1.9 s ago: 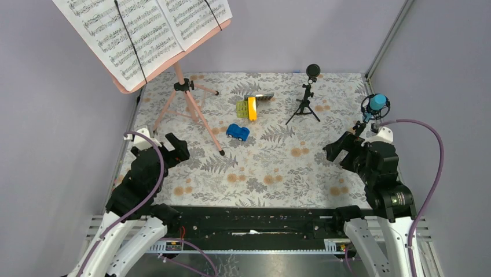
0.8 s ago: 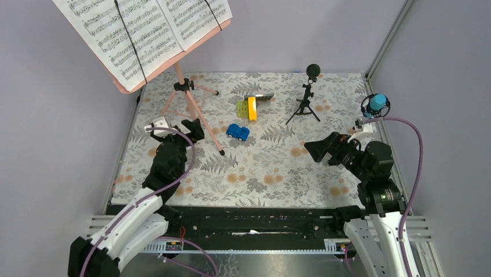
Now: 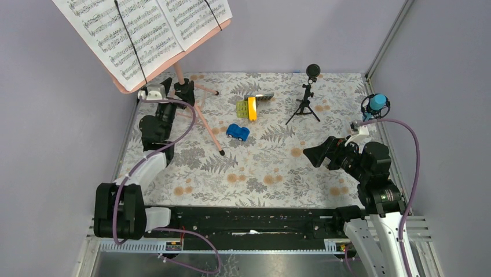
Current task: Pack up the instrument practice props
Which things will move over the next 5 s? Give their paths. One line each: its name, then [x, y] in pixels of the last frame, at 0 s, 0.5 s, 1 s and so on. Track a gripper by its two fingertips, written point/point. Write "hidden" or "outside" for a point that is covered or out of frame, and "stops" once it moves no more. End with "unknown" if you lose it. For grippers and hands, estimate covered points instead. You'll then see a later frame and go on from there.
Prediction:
pink music stand: [166, 67] [166, 67] [165, 67] [164, 66] [163, 65] [163, 66] [168, 73] [201, 82] [225, 81] [235, 77] [235, 77]
sheet music page: [196, 17] [196, 17] [195, 17] [193, 16] [193, 15] [193, 16] [202, 25] [244, 40] [271, 46] [282, 45] [282, 45]
sheet music page: [123, 34] [123, 34] [122, 33] [122, 32] [120, 32] [120, 33] [120, 41] [151, 53] [177, 52] [188, 49] [187, 49]
yellow and green toy house: [251, 106] [251, 106] [251, 106] [251, 106] [251, 106] [251, 106] [251, 106] [266, 109] stops
robot's left gripper: [171, 78]/[192, 81] [176, 68]/[192, 71] [175, 69]/[185, 69] [177, 68]/[185, 69] [181, 69]/[185, 70] [183, 70]/[187, 71] [194, 83]/[198, 85] [227, 105]/[230, 108] [248, 108]/[250, 112] [253, 107]/[255, 110] [253, 105]/[257, 113]

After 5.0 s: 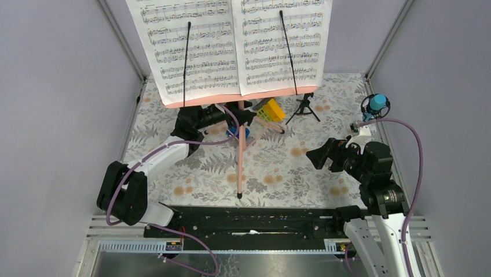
robot's left gripper: [253, 104]/[257, 113] [251, 100]/[259, 116] [241, 101]/[249, 118] [226, 106]/[237, 124] [215, 115]/[229, 129] [183, 128]/[201, 123] [177, 162]/[196, 149] [136, 153]/[153, 146] [133, 83]/[151, 106] [212, 47]/[222, 56] [202, 38]/[212, 49]
robot's right gripper: [307, 152]/[325, 152] [307, 153]/[325, 152] [307, 153]/[325, 152] [307, 153]/[326, 152] [307, 152]/[325, 152] [309, 150]/[327, 150] [311, 144]/[330, 144] [315, 142]/[335, 143] [319, 138]/[340, 138] [327, 130]/[349, 129] [328, 132]/[350, 132]

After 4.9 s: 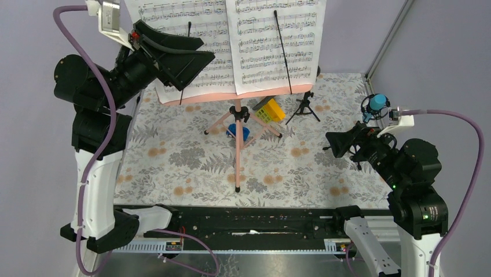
robot's left gripper: [202, 38]/[212, 50] [224, 47]/[239, 59] [224, 47]/[245, 55] [235, 48]/[257, 55] [229, 47]/[252, 53] [229, 44]/[253, 50] [241, 47]/[260, 54] [249, 49]/[255, 51] [251, 47]/[254, 49] [254, 50]/[254, 50] [254, 50]/[254, 50]
robot's right gripper: [328, 132]/[350, 132] [328, 133]/[351, 133] [328, 134]/[351, 135] [329, 135]/[351, 135] [329, 136]/[352, 136] [329, 136]/[351, 137] [329, 137]/[351, 137] [328, 130]/[351, 128] [314, 98]/[324, 90] [307, 60]/[312, 57] [288, 54]/[292, 50]

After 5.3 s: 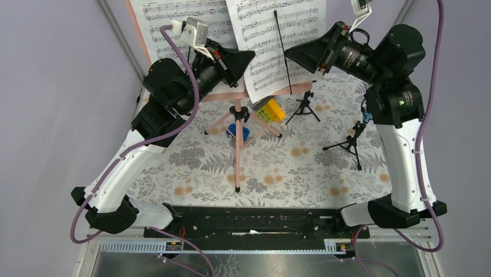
sheet music page: [280, 44] [277, 44] [268, 43] [189, 47] [97, 56] [78, 84] [118, 110] [143, 121] [150, 117] [160, 111] [169, 116]
robot's left gripper: [254, 51]/[254, 51] [254, 52]/[254, 52] [244, 50]/[244, 50] [194, 53]/[194, 53] [104, 90]/[104, 90] [91, 117]/[91, 117] [142, 119]/[142, 119] [148, 117]/[148, 117] [140, 121]/[140, 121] [145, 92]/[145, 92] [169, 131]/[169, 131]
robot's right gripper: [285, 52]/[290, 49] [275, 52]/[276, 51] [277, 52]/[277, 52] [278, 52]/[278, 52] [292, 64]/[306, 54] [305, 91]/[322, 79] [297, 110]/[315, 101] [298, 121]/[315, 113] [299, 127]/[316, 119] [300, 131]/[317, 124] [299, 133]/[317, 127]

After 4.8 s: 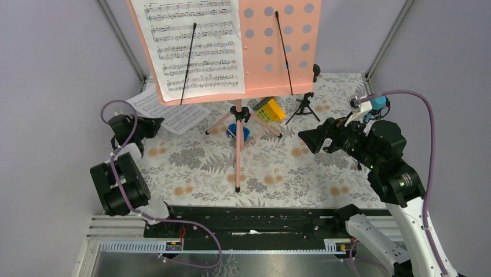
sheet music page: [168, 109] [171, 125] [169, 127] stops
robot's left gripper: [163, 118]/[163, 118] [163, 135]/[163, 135] [150, 144]/[156, 126] [139, 118]/[154, 103] [108, 122]/[130, 106] [118, 99]/[136, 93] [171, 88]/[184, 96] [189, 91]/[204, 107] [183, 79]/[203, 92] [175, 77]/[197, 89] [163, 76]/[186, 86]
robot's right gripper: [299, 132]/[316, 127] [300, 135]/[317, 129] [301, 136]/[319, 131] [305, 137]/[325, 131] [307, 137]/[327, 130] [307, 137]/[327, 130] [306, 136]/[326, 129] [297, 135]/[313, 123] [285, 89]/[292, 75] [261, 82]/[266, 60] [228, 68]/[244, 52]

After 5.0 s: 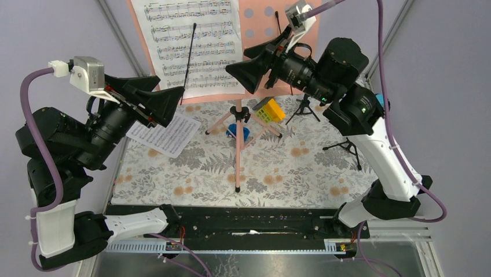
sheet music page: [192, 47] [192, 47] [192, 47] [192, 47] [192, 47] [192, 46] [194, 46] [221, 50] [269, 60] [262, 99] [248, 119]
robot's left gripper: [163, 76]/[187, 85] [169, 79]/[195, 86] [171, 77]/[198, 83] [175, 76]/[203, 82] [177, 75]/[207, 81] [188, 72]/[204, 75] [190, 72]/[191, 72] [189, 72]/[189, 72] [170, 75]/[196, 82] [197, 120]/[211, 146] [220, 132]/[228, 158]
robot's right gripper: [227, 66]/[244, 51] [229, 48]/[250, 37] [224, 42]/[245, 31] [220, 46]/[238, 35] [220, 52]/[228, 47] [223, 53]/[224, 52] [226, 51]/[226, 51] [251, 57]/[251, 57] [293, 87]/[293, 87] [287, 129]/[287, 129] [283, 141]/[283, 141]

